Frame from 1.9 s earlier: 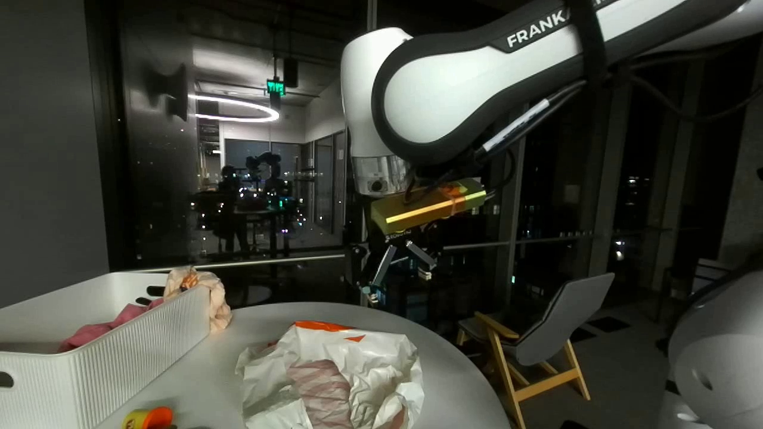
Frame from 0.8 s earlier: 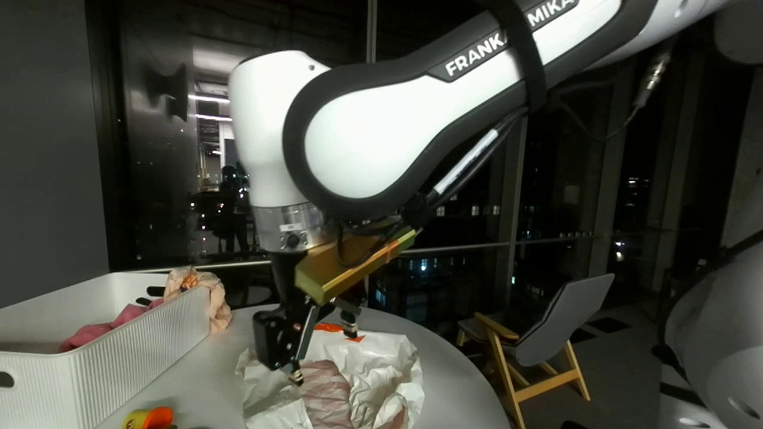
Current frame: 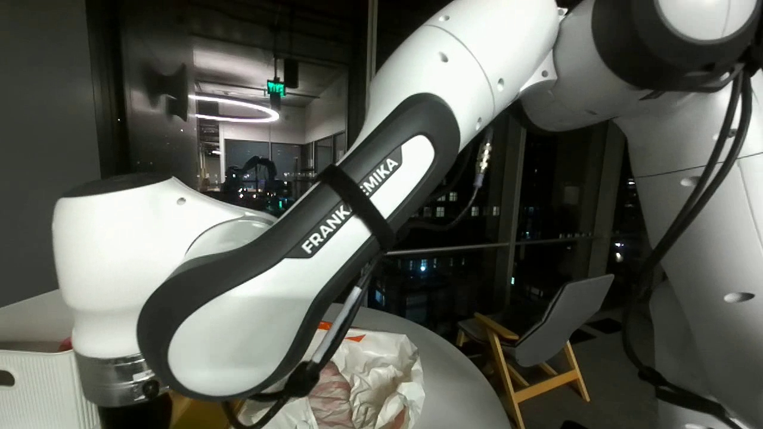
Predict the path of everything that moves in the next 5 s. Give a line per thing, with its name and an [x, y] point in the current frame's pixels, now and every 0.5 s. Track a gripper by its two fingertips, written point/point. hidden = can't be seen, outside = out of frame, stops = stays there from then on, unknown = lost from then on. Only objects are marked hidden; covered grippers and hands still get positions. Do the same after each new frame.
brown plush toy: hidden hidden hidden hidden [141, 409] [247, 337] [327, 291] [336, 319] [345, 347] [324, 375] [318, 391]
gripper: outside outside outside outside outside [234, 296]/[227, 302] [357, 313]/[353, 319] [409, 354]/[407, 362] [365, 364]/[363, 372] [327, 394]/[325, 401] [329, 406]/[326, 412]

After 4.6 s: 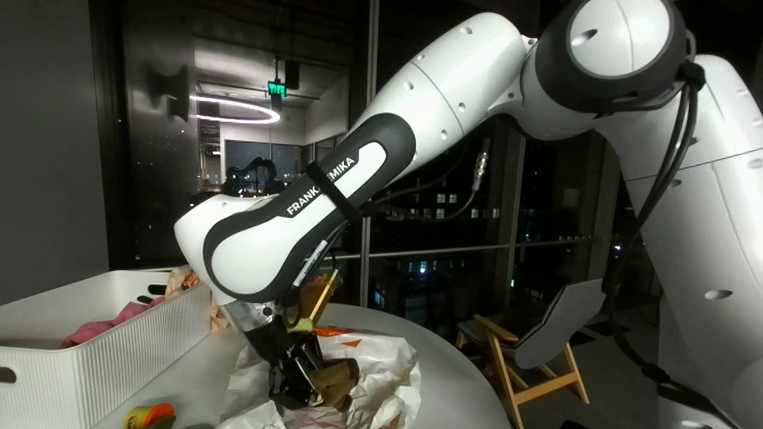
brown plush toy: [320, 381] [318, 392] [315, 398] stops
gripper: [324, 397]/[322, 403] [327, 405]/[325, 411] [323, 384]/[310, 408] [310, 321]/[287, 354] [222, 360]/[196, 417] [188, 393]/outside [185, 393]/outside [153, 418]/outside outside outside [107, 414]/[105, 422]

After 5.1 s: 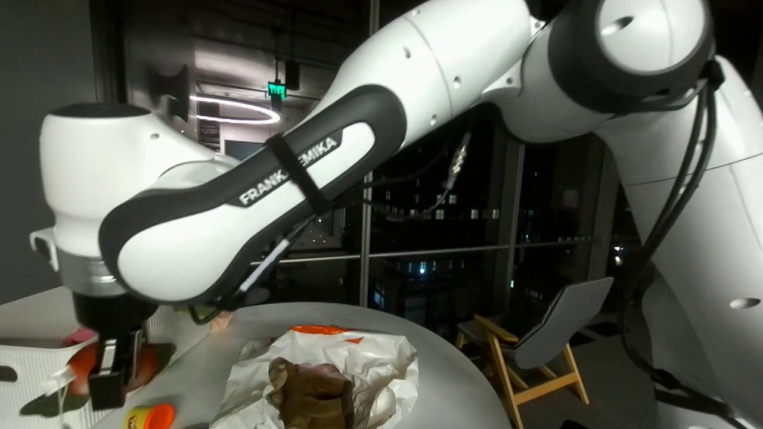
orange plush fruit with green leaves: [117, 367] [257, 312] [351, 350] [330, 358] [309, 367] [290, 374] [300, 376] stops
white plastic bag with orange print: [321, 383] [321, 383] [321, 383] [314, 381] [308, 380] [302, 379] stops
gripper: [129, 377]/[127, 383] [266, 320]/[264, 325] [357, 356]/[356, 361] [329, 386]/[329, 392] [309, 376]/[307, 388] [298, 364]/[287, 399] [276, 342]/[267, 384] [210, 384]/outside [207, 398]/outside [148, 390]/outside [127, 394]/outside

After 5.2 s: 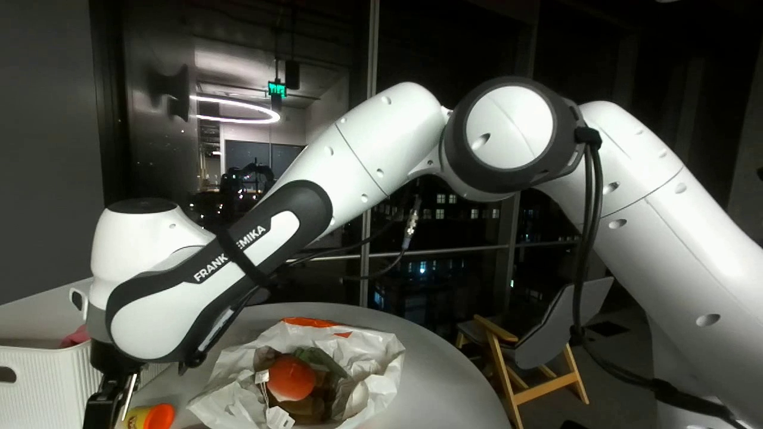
yellow Play-Doh tub with orange lid: [149, 419] [150, 419] [151, 419] [152, 419] [155, 415] [144, 380] [203, 311] [282, 315] [309, 340] [323, 367] [332, 389]
gripper: [129, 390]/outside [139, 378]/outside [159, 381]/outside [168, 387]/outside [160, 406]/[145, 428] [147, 375]/[131, 396] [200, 301]/[186, 318] [291, 301]/[282, 318] [324, 357]/[319, 375] [333, 379]/[332, 395] [333, 383]/[333, 405]

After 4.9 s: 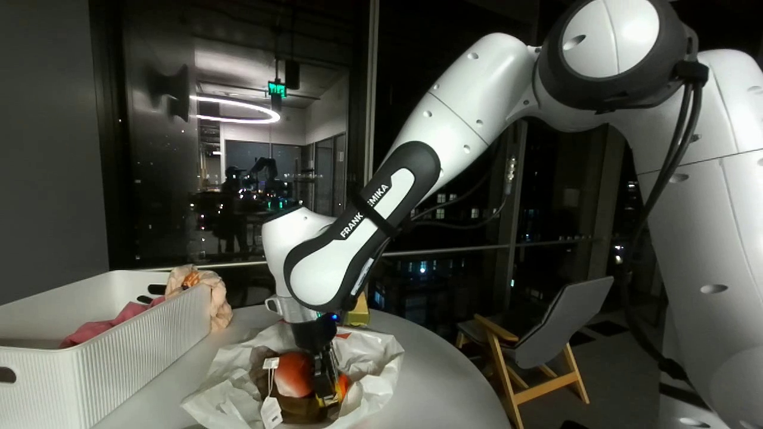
brown plush toy: [294, 394] [292, 395] [292, 397] [286, 400] [277, 403] [270, 410] [262, 410] [258, 412] [258, 412] hidden hidden
orange plush fruit with green leaves: [299, 373] [301, 375] [297, 384] [291, 384] [284, 386] [274, 391] [268, 391] [265, 393] stops
yellow Play-Doh tub with orange lid: [333, 387] [330, 392] [331, 394] [328, 397] [320, 400] hidden hidden hidden hidden hidden hidden
white plastic bag with orange print: [298, 379] [294, 379] [294, 379] [293, 379] [287, 380] [280, 383] [273, 384] stops
gripper: [334, 385]/[334, 403] [323, 369]/[321, 400] [268, 377]/[268, 406] [229, 421]/outside outside [173, 421]/outside [161, 371]/[204, 406] [216, 345]/[258, 371] [155, 367]/[201, 401] outside outside

